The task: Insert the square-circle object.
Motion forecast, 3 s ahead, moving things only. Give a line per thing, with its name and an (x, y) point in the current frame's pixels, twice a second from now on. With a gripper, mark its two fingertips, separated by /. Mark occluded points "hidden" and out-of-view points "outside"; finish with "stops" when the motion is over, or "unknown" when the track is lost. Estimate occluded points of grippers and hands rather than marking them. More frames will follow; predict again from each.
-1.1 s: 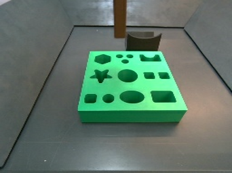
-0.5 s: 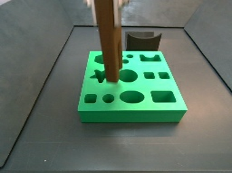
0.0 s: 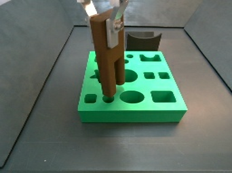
brown square-circle peg: (109, 51) (105, 62) (90, 65) (88, 65) (96, 64) (90, 70) (84, 77)
green shape board: (130, 86) (130, 86) (130, 86) (130, 86) (130, 86) (126, 86) (122, 87)
robot gripper: (95, 42)/(113, 47) (95, 54)/(104, 60) (78, 57)/(81, 64) (76, 58)/(76, 65) (84, 56)/(84, 63) (79, 63)/(78, 70) (74, 70)/(72, 77)

